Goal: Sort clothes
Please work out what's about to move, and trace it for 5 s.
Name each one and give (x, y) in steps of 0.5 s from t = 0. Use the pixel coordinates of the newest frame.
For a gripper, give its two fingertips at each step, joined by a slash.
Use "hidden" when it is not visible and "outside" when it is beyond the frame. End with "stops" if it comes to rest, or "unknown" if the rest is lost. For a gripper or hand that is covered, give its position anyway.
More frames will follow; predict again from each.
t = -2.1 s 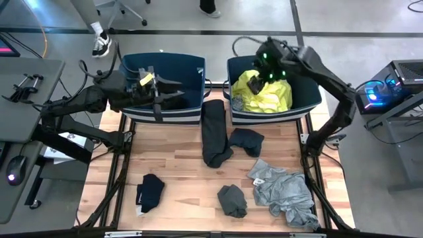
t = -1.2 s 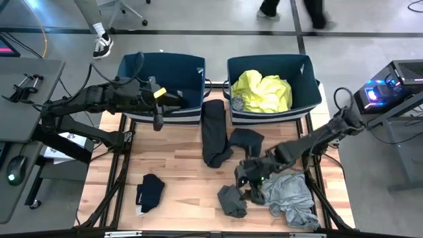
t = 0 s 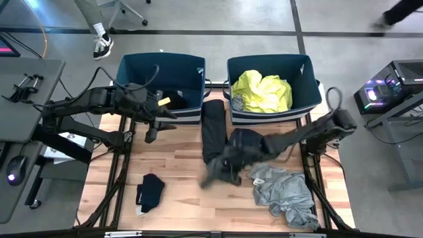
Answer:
small dark gray garment: (217, 172) (194, 114) (182, 107) (171, 100) (165, 97) (168, 99) (168, 99) (168, 99) (168, 99) hidden hidden
small dark blue garment: (247, 141) (247, 141) (247, 141) (247, 141) (247, 141) (247, 141) (247, 141) (246, 141) (246, 140) (232, 133) (217, 126)
robot's left gripper: (177, 118)/(176, 126) (199, 107)/(198, 120) (202, 106)/(202, 107) (172, 69)/(172, 69) (168, 92)/(168, 93) (162, 89)/(168, 94) (164, 80)/(170, 89) (175, 91)/(176, 104) (189, 105)/(189, 118) (203, 105)/(202, 120) (218, 110)/(216, 125)
robot's right gripper: (222, 169)/(222, 168) (201, 112)/(201, 112) (202, 108)/(203, 103) (232, 83)/(234, 72) (230, 101)/(232, 92) (233, 121)/(235, 112) (249, 167)/(252, 158) (244, 152)/(246, 143) (249, 147)/(251, 141) (235, 145)/(235, 144) (221, 119)/(221, 119)

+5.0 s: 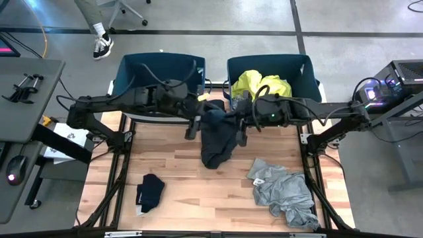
small dark blue garment: (217, 126) (214, 118) (188, 73) (174, 94) (168, 100) stops
large light gray garment: (287, 198) (287, 198) (287, 198) (287, 198) (287, 198) (287, 198) (287, 198) (287, 198) (287, 198) (265, 188) (237, 167)
small light gray garment with tag: (264, 174) (264, 174) (264, 174) (264, 174) (264, 174) (264, 174) (264, 174) (264, 174) (264, 174) (254, 169) (241, 163)
robot's left gripper: (218, 110)/(216, 125) (218, 122)/(218, 123) (176, 59)/(176, 59) (165, 84)/(165, 85) (163, 99)/(165, 100) (164, 78)/(171, 85) (175, 73)/(179, 83) (185, 89)/(186, 102) (188, 98)/(189, 110) (191, 95)/(192, 107) (192, 92)/(194, 104)
robot's right gripper: (221, 119)/(221, 119) (218, 119)/(218, 117) (241, 91)/(243, 81) (235, 93)/(238, 85) (226, 102)/(229, 94) (226, 98)/(230, 91) (238, 124)/(242, 119) (278, 185)/(285, 175) (286, 201)/(296, 193) (266, 186)/(267, 186) (245, 148)/(245, 148)

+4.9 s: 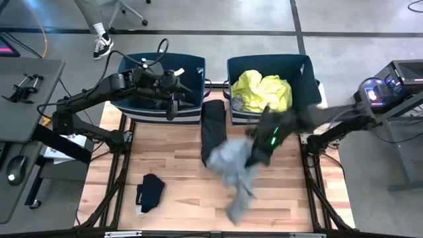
large light gray garment: (235, 173) (247, 144) (260, 115) (267, 95) (267, 90) stops
small light gray garment with tag: (241, 163) (241, 163) (242, 163) (242, 163) (242, 163) (242, 163) (241, 160) (239, 153) (244, 134) (252, 112) (259, 90)
robot's right gripper: (246, 168)/(246, 168) (276, 56)/(277, 56) (271, 90)/(272, 90) (270, 105)/(275, 104) (272, 83)/(281, 80) (246, 158)/(247, 148) (240, 166)/(241, 159) (246, 157)/(246, 157) (275, 70)/(275, 70) (268, 93)/(270, 92) (270, 83)/(279, 80)

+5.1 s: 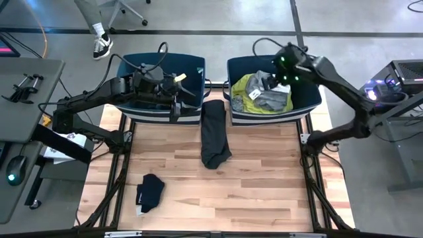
large charcoal garment: (215, 134) (215, 135) (215, 135) (217, 140) (215, 155) (224, 160) (231, 150) (214, 123) (179, 94) (162, 88) (162, 92)
robot's left gripper: (195, 97)/(197, 108) (190, 108)/(190, 119) (181, 122)/(180, 135) (182, 122)/(181, 135) (199, 123)/(196, 138) (234, 134)/(227, 149) (239, 142)/(236, 147) (222, 125)/(222, 125) (171, 61)/(171, 61) (162, 93)/(162, 93) (158, 97)/(165, 100)
robot's right gripper: (267, 82)/(275, 79) (225, 152)/(225, 142) (210, 156)/(210, 146) (221, 156)/(221, 156) (219, 140)/(219, 140) (222, 130)/(222, 130) (227, 118)/(227, 118) (234, 105)/(236, 96) (240, 101)/(243, 90) (239, 98)/(243, 87) (240, 102)/(244, 93)

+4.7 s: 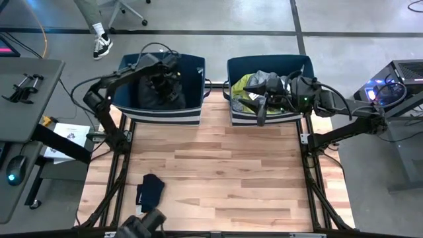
navy garment with white tag: (150, 194) (150, 194) (150, 194) (150, 194) (155, 156) (161, 109) (166, 85) (168, 91) stops
robot's left gripper: (163, 98)/(166, 100) (159, 91)/(167, 96) (153, 143)/(161, 148) (140, 186)/(150, 189) (154, 185)/(155, 185) (170, 122)/(170, 122) (159, 81)/(159, 81) (168, 94)/(169, 96) (163, 75)/(170, 80) (160, 80)/(165, 90) (157, 84)/(157, 92)
robot's right gripper: (239, 99)/(243, 89) (240, 100)/(244, 90) (236, 90)/(240, 79) (233, 96)/(236, 85) (235, 96)/(238, 85) (256, 71)/(260, 62) (252, 61)/(258, 58) (248, 82)/(256, 80) (264, 96)/(272, 93) (265, 76)/(271, 72) (275, 110)/(274, 104)

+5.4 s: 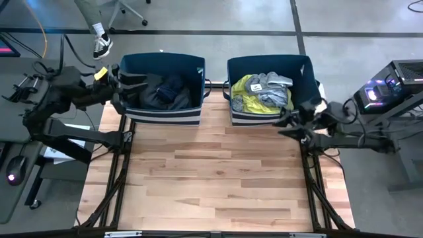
robot's left gripper: (148, 76)/(150, 83) (148, 80)/(149, 85) (144, 82)/(145, 88) (125, 92)/(124, 101) (133, 113)/(132, 121) (160, 123)/(160, 131) (167, 128)/(167, 136) (168, 130)/(168, 137) (168, 130)/(168, 137) (168, 129)/(168, 136) (167, 135)/(166, 143)
robot's right gripper: (278, 130)/(272, 124) (286, 145)/(281, 140) (270, 141)/(269, 139) (268, 140)/(268, 139) (267, 141)/(267, 140) (266, 143)/(265, 142) (265, 144)/(265, 143) (265, 143)/(265, 142) (264, 139)/(264, 138) stops

